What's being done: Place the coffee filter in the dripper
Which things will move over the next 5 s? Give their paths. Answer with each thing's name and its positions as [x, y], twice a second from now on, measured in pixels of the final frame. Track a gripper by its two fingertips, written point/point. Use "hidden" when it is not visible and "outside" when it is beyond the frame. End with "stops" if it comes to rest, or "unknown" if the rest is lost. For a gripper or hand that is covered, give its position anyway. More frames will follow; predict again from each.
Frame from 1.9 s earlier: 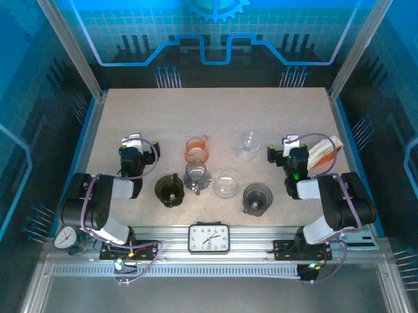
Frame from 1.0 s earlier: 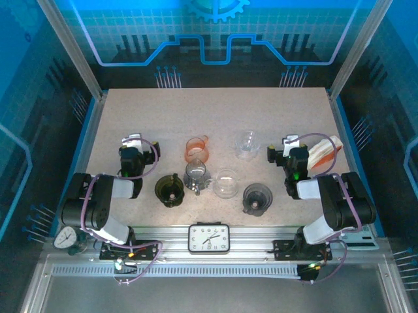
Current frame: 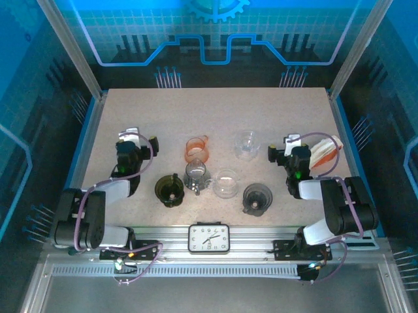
grey glass carafe: [197, 177] [197, 177] [197, 177] [197, 177] [197, 177] [197, 177] [197, 177] [198, 176] [204, 173] [207, 172] [209, 171]
clear glass server: [225, 183] [225, 183] [225, 183] [225, 183] [225, 183] [225, 183] [225, 183] [226, 181] [236, 171] [240, 168] [241, 167]
robot's left gripper: [129, 141]/[151, 138] [119, 129]/[137, 117] [136, 129]/[145, 115] [172, 151]/[188, 144] [180, 168]/[192, 166] [183, 170]/[195, 168] [185, 170]/[197, 169] [187, 171]/[198, 170] [194, 173]/[204, 172] [201, 176]/[211, 176] [196, 167]/[213, 166]
robot's right gripper: [274, 145]/[296, 144] [284, 126]/[308, 131] [274, 129]/[292, 138] [244, 152]/[264, 152] [228, 164]/[249, 157] [224, 172]/[243, 163] [229, 173]/[241, 167] [233, 171]/[237, 169] [246, 162]/[249, 161] [248, 160]/[258, 158] [250, 160]/[268, 157]

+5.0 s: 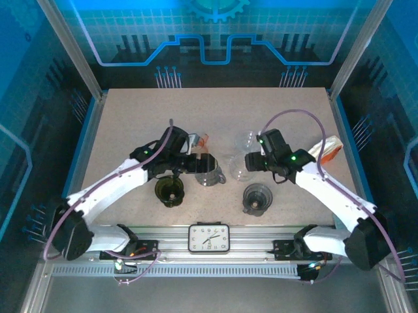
grey dripper: [257, 199] [257, 199] [257, 199] [252, 190] [251, 187] [253, 187] [254, 185] [231, 172] [210, 163] [206, 163] [206, 163]
robot's left gripper: [195, 167]/[213, 166] [181, 169]/[202, 167] [179, 170]/[200, 168] [181, 164]/[201, 160] [205, 139]/[223, 138] [215, 147]/[232, 146] [208, 160]/[224, 160] [189, 147]/[210, 144] [160, 157]/[182, 154] stops
robot's right gripper: [250, 161]/[269, 158] [264, 188]/[280, 187] [263, 197]/[270, 197] [263, 190]/[264, 190] [262, 183]/[263, 183] [265, 183]/[265, 183] [265, 181]/[266, 181] [244, 167]/[245, 167] [217, 158]/[218, 158] [216, 161]/[217, 161] [212, 162]/[219, 162]

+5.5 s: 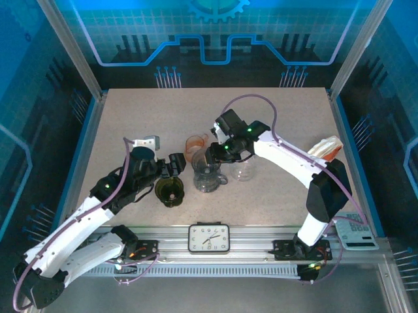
orange and white filter pack: [323, 152] [323, 152] [323, 152] [323, 152] [323, 152] [323, 152] [323, 152] [323, 152] [322, 153] [317, 150] [304, 146]
robot's left gripper: [160, 160]/[182, 156] [160, 160]/[182, 157] [162, 161]/[184, 158] [167, 161]/[189, 158] [169, 166]/[190, 163] stops
robot's right gripper: [208, 161]/[217, 161] [205, 161]/[217, 161] [214, 156]/[228, 155] [274, 152]/[288, 157] [311, 148]/[322, 158] [336, 147]/[341, 153] [337, 146]/[341, 152] [334, 148]/[338, 152] [335, 148]/[337, 151] [335, 149]/[335, 150] [306, 130]/[307, 130]

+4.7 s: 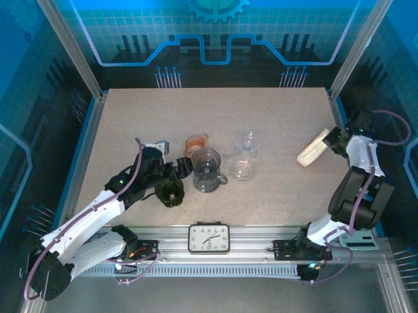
orange and white filter pack: [315, 147] [297, 145] [280, 143] [276, 143] stops
robot's right gripper: [329, 143]/[330, 144] [294, 129]/[294, 129] [283, 130]/[284, 130] [285, 130]/[293, 130] [273, 139]/[282, 141] [254, 143]/[261, 145] [249, 139]/[260, 143] [251, 139]/[262, 144] [252, 141]/[264, 146] [258, 144]/[270, 150] [267, 138]/[275, 141]

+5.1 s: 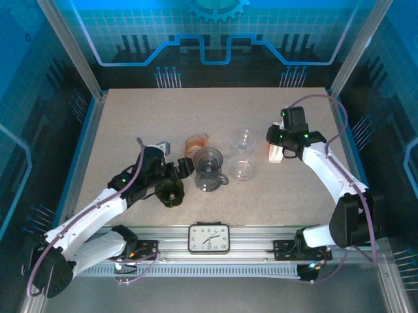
white paper coffee filter: hidden hidden hidden hidden hidden [275, 137] [256, 139] [227, 150] [218, 155] [214, 156] [210, 157]
robot's right gripper: [271, 134]/[276, 136] [272, 137]/[278, 138] [270, 136]/[275, 137] [273, 133]/[274, 133] [276, 134]/[276, 134] [278, 130]/[279, 130] [259, 133]/[260, 133] [233, 145]/[233, 145] [216, 150]/[217, 150] [207, 155]/[207, 155] [204, 160]/[205, 160]

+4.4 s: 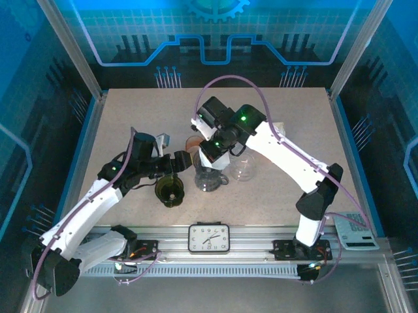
robot's left gripper: [174, 166]/[191, 160] [176, 166]/[193, 160] [176, 166]/[193, 160] [176, 165]/[193, 159] [186, 158]/[199, 153] [191, 156]/[201, 153] [192, 158]/[199, 156] [190, 160]/[196, 159] [190, 161]/[196, 159] [189, 159]/[199, 156] [190, 162]/[199, 160]
robot's right gripper: [208, 154]/[208, 154] [204, 159]/[204, 159] [203, 164]/[206, 162] [204, 164]/[215, 156] [210, 157]/[223, 148] [220, 150]/[230, 146] [223, 155]/[225, 154] [216, 156]/[229, 150] [210, 155]/[224, 148] [210, 159]/[224, 152] [209, 162]/[223, 155]

